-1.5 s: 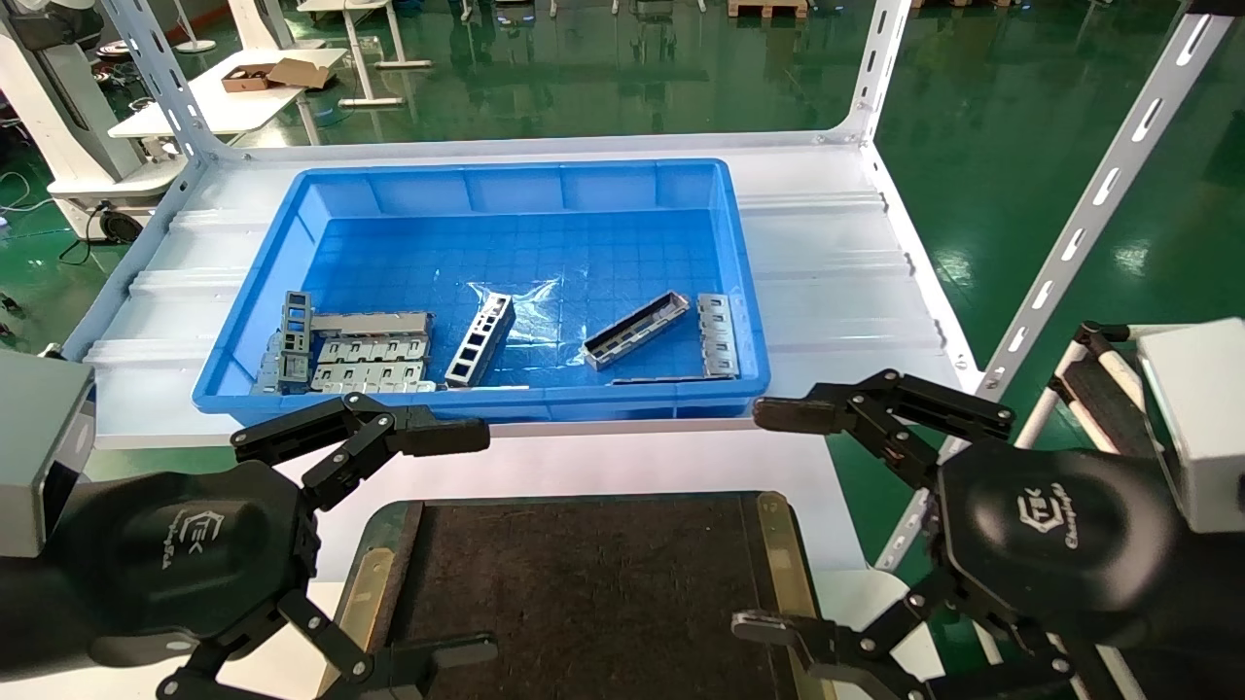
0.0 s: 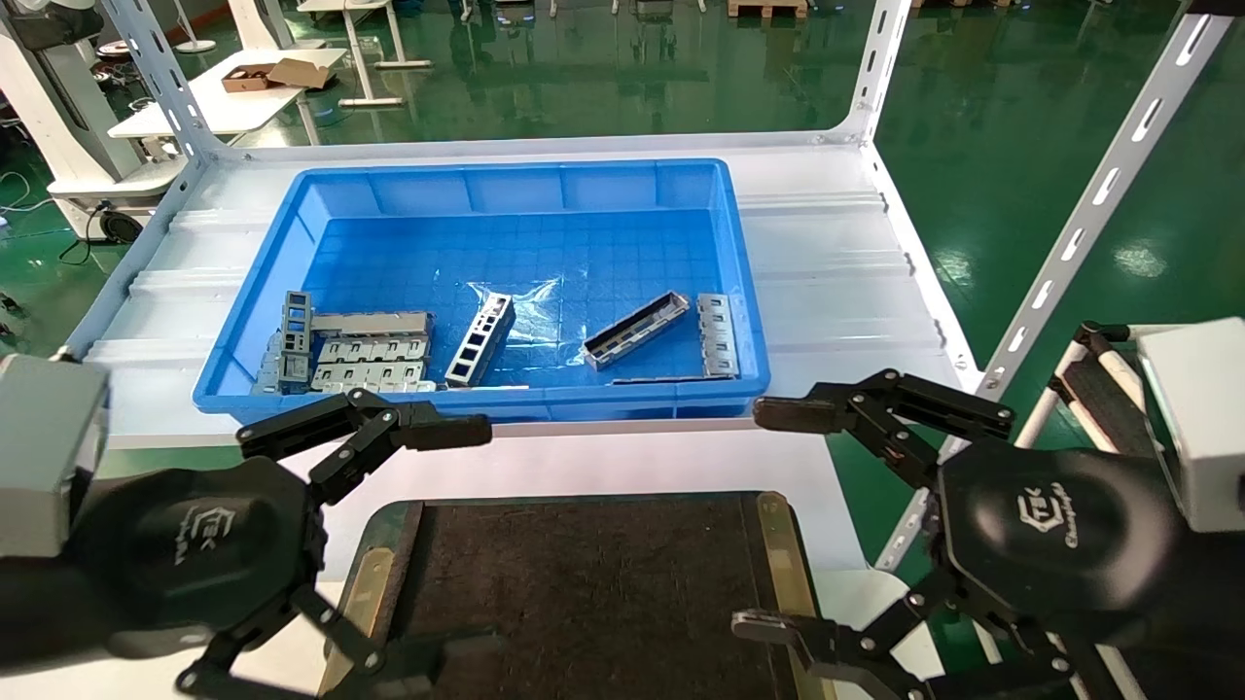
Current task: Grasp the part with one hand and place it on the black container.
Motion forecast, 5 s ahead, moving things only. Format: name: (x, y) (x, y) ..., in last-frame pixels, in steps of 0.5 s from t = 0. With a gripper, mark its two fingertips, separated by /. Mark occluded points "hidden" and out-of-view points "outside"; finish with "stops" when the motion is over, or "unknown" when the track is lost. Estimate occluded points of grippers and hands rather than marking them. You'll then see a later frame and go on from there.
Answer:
grey metal bracket: (634, 331) (634, 331) (634, 331) (634, 331) (634, 331) (634, 331) (633, 328) (631, 308) (644, 287) (644, 408) (644, 529)
robot's left gripper: (434, 596)/(435, 428) (521, 468)/(494, 348) (597, 348)/(557, 268) (638, 308)/(593, 249) (646, 323)/(600, 271) (636, 340)/(592, 293) (626, 336)/(596, 305) (621, 320)/(607, 307) (637, 263)/(624, 251) (635, 289)/(624, 273) (603, 513)/(593, 496)
robot's right gripper: (762, 595)/(772, 432) (762, 595)/(772, 432) (762, 595)/(772, 432) (762, 595)/(772, 432) (762, 595)/(772, 432) (758, 589)/(768, 436) (743, 560)/(752, 453) (734, 524)/(738, 481) (734, 507)/(735, 497) stops

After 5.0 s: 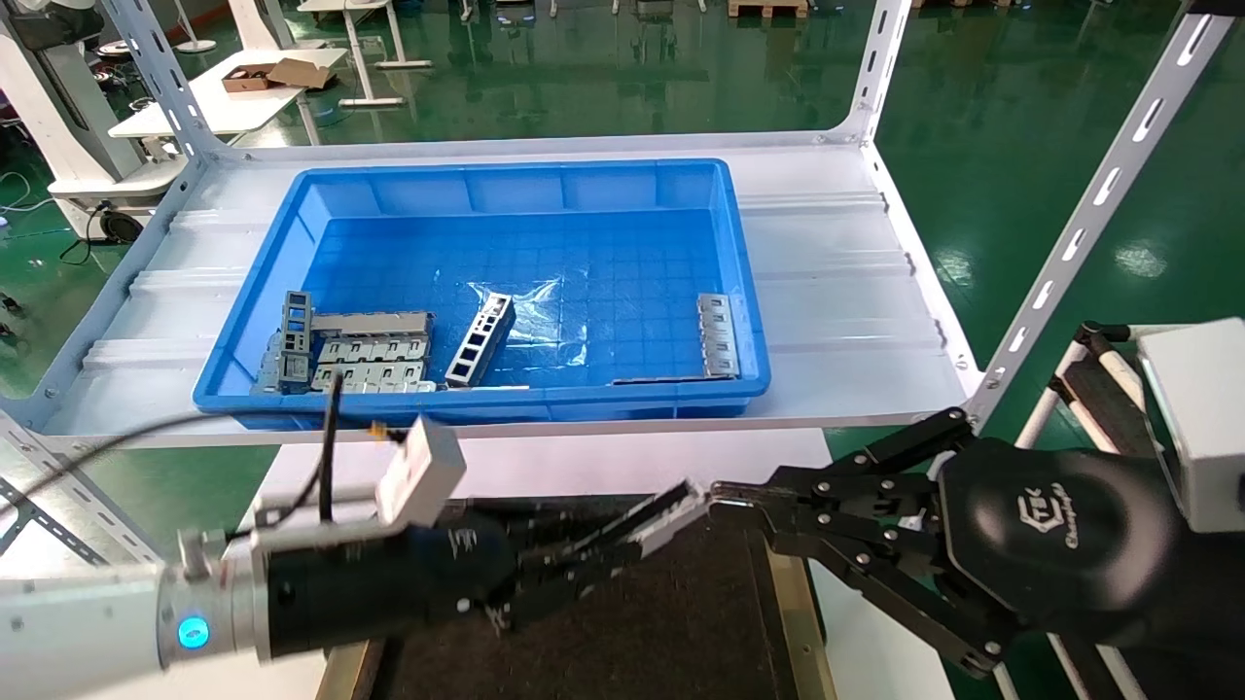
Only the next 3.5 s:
grey metal bracket: (644, 529) (597, 555) (595, 558) (603, 557) (601, 563) (607, 570) stops
robot's left gripper: (603, 513)/(593, 496) (577, 565)/(563, 559) (585, 556)/(571, 557) (599, 559)/(585, 562) (598, 565)/(585, 569) (604, 565)/(584, 570) (620, 561)/(579, 555) (582, 568)/(530, 541)
robot's right gripper: (734, 506)/(734, 498) (734, 506)/(734, 498) (734, 506)/(734, 498) (734, 506)/(734, 498) (734, 506)/(734, 498) (734, 517)/(737, 487) (740, 552)/(749, 459) (755, 584)/(766, 438)

